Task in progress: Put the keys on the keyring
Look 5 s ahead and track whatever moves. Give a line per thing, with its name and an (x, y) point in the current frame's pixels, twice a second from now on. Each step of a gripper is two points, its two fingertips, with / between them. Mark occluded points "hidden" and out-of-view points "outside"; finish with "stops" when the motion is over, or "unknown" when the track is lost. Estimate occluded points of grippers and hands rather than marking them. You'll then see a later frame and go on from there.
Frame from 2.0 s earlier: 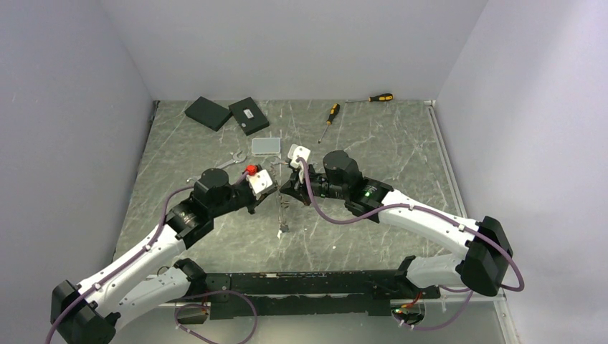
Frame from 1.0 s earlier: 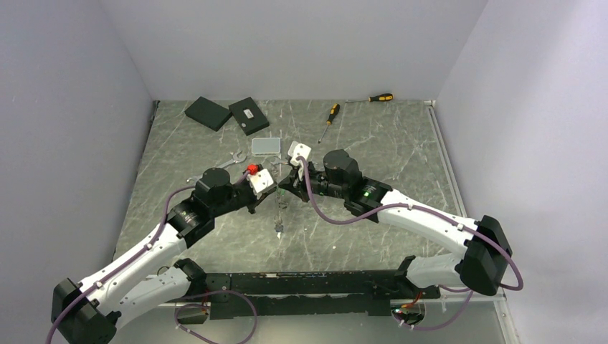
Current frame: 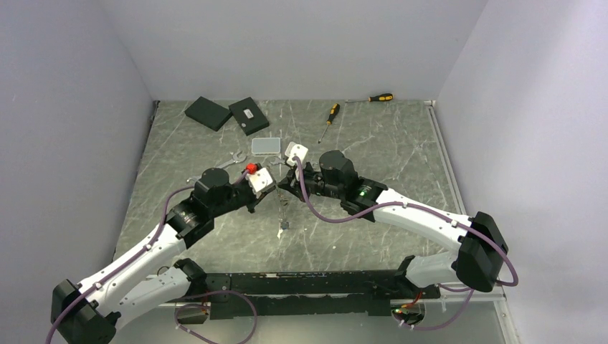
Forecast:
robot's left gripper: (275, 187)/(275, 187) (276, 186)/(276, 186) (276, 186)/(276, 186) (275, 185)/(275, 185) (275, 185)/(275, 185) (275, 186)/(275, 186) (275, 186)/(275, 186) (275, 185)/(275, 185) (276, 186)/(276, 186) (275, 190)/(275, 190) (278, 205)/(278, 205)
robot's right gripper: (279, 183)/(279, 183) (281, 182)/(281, 182) (285, 181)/(285, 181) (291, 176)/(291, 176) (287, 183)/(287, 183) (280, 185)/(280, 185) (279, 184)/(279, 184) (282, 182)/(283, 182) (283, 180)/(283, 180) (285, 181)/(285, 181) (295, 192)/(295, 192)

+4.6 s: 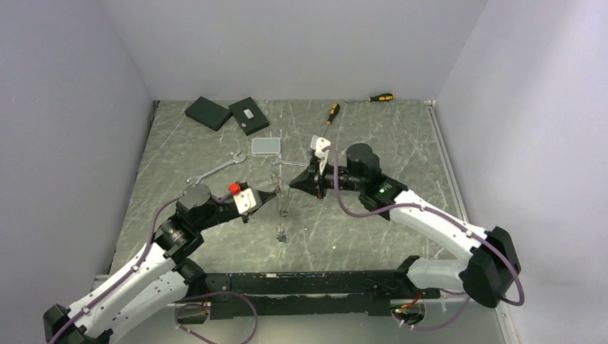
metal keyring holder with keys: (279, 201) (280, 200) (280, 199) (279, 198) (274, 192) (270, 187) stops
key with green tag: (288, 191) (288, 195) (288, 198) (287, 200) (282, 190) (278, 181) (276, 179) (274, 179) (272, 182) (270, 181) (269, 179)
robot's left gripper: (276, 194)/(276, 194) (278, 206)/(278, 206) (278, 205)/(278, 205) (275, 184)/(275, 184) (267, 175)/(267, 175) (266, 174)/(266, 174) (267, 175)/(267, 175) (264, 171)/(264, 171) stops
robot's right gripper: (290, 183)/(290, 183) (294, 194)/(294, 194) (292, 198)/(292, 198) (288, 194)/(288, 194) (284, 185)/(284, 185) (278, 170)/(278, 170) (273, 172)/(273, 172) (278, 170)/(278, 170) (274, 177)/(274, 177) (272, 173)/(272, 173) (270, 171)/(271, 171)

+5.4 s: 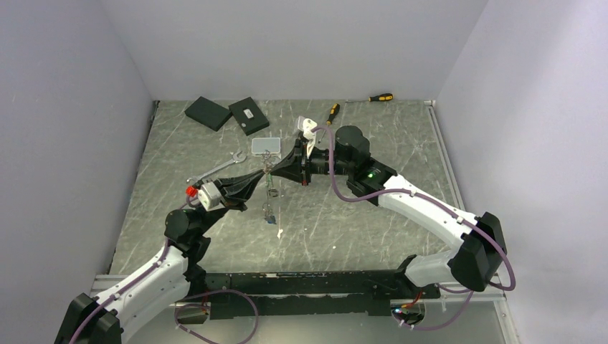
metal keyring holder with keys: (269, 185) (269, 185) (269, 185) (269, 185) (270, 186) (270, 187) (270, 187) (271, 188) (271, 189) (272, 190) (276, 196)
key with green tag: (269, 178) (270, 177) (272, 177) (270, 177) (271, 176) (273, 177) (275, 178) (275, 177) (275, 176) (277, 175) (288, 182)
robot's left gripper: (263, 171)/(263, 171) (264, 172)/(264, 172) (264, 172)/(264, 172) (264, 172)/(264, 172) (264, 173)/(264, 173) (265, 174)/(265, 174) (265, 174)/(265, 174) (265, 174)/(265, 174) (266, 175)/(266, 175) (266, 176)/(266, 176) (269, 182)/(269, 182)
robot's right gripper: (271, 171)/(271, 170) (272, 168)/(272, 168) (272, 169)/(272, 169) (272, 169)/(272, 169) (272, 168)/(272, 168) (271, 167)/(271, 167) (272, 170)/(272, 170) (274, 171)/(274, 170) (277, 167)/(277, 167) (277, 166)/(277, 166) (289, 176)/(289, 176)

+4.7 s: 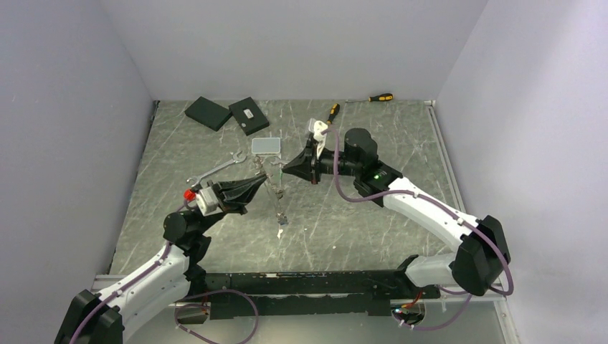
metal keyring holder with keys: (272, 190) (278, 199) (283, 202) (287, 196) (287, 188) (284, 189) (285, 189) (274, 213) (251, 226) stops
key with green tag: (281, 177) (292, 184) (298, 190) (298, 195) (291, 187) (291, 183) (289, 181) (287, 182) (290, 179) (295, 177) (297, 178)
robot's left gripper: (266, 176)/(266, 176) (275, 191)/(275, 191) (281, 192)/(281, 192) (285, 183)/(285, 183) (283, 173)/(283, 173) (280, 173)/(280, 173) (280, 173)/(280, 173) (277, 173)/(277, 173) (271, 164)/(279, 176) (238, 189)/(262, 189) (251, 223)/(268, 223)
robot's right gripper: (283, 168)/(283, 168) (293, 174)/(293, 174) (302, 185)/(302, 185) (300, 189)/(300, 189) (292, 179)/(292, 179) (288, 171)/(288, 171) (288, 170)/(288, 170) (287, 173)/(287, 173) (291, 170)/(291, 170) (296, 168)/(297, 168) (298, 169)/(299, 169)

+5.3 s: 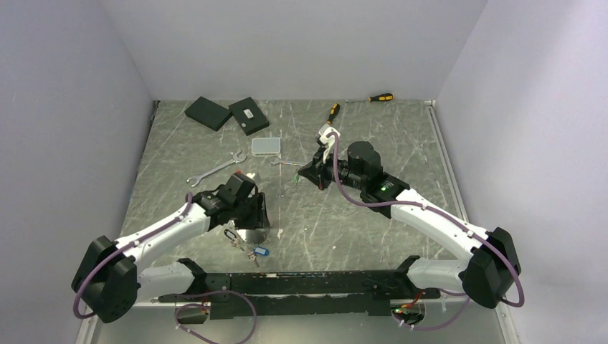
key with green tag: (297, 178) (298, 178) (298, 178) (298, 179) (299, 179) (300, 179) (300, 180) (300, 180) (300, 180) (304, 188) (309, 194)
robot's left gripper: (256, 227)/(269, 226) (258, 239)/(270, 235) (261, 234)/(270, 231) (259, 232)/(273, 229) (264, 222)/(277, 229) (273, 236)/(275, 246) (260, 244)/(261, 252) (266, 236)/(267, 243) (267, 234)/(269, 245) (271, 236)/(271, 240) (269, 233)/(269, 233)
robot's right gripper: (299, 170)/(299, 170) (300, 170)/(300, 170) (300, 170)/(300, 170) (300, 171)/(300, 171) (300, 172)/(300, 172) (302, 171)/(302, 171) (302, 171)/(302, 171) (302, 171)/(302, 171) (302, 171)/(302, 171) (306, 179)/(306, 179) (308, 198)/(319, 191)

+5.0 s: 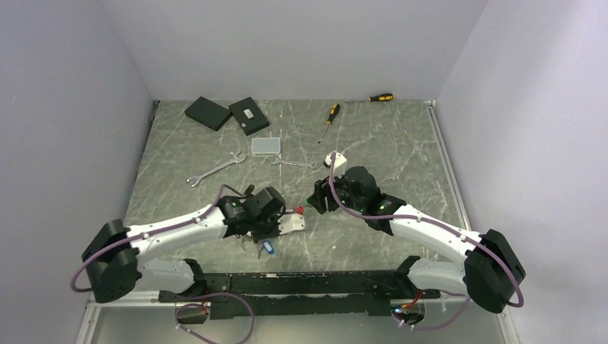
metal keyring holder with keys: (257, 226) (261, 230) (267, 232) (272, 232) (276, 230) (279, 231) (281, 228) (292, 211) (288, 224) (293, 226) (297, 229)
robot's left gripper: (269, 232)/(269, 232) (271, 227)/(271, 227) (273, 226)/(273, 226) (273, 224)/(273, 224) (275, 219)/(275, 219) (276, 220)/(276, 220) (276, 214)/(277, 218) (264, 190)/(274, 216) (280, 190)/(285, 205) (291, 201)/(293, 212) (293, 204)/(294, 211)
robot's right gripper: (308, 199)/(320, 191) (298, 216)/(302, 201) (281, 228)/(281, 217) (277, 224)/(277, 211) (280, 221)/(281, 210) (279, 217)/(280, 212) (280, 213)/(280, 213) (291, 193)/(291, 193) (295, 201)/(295, 201) stops

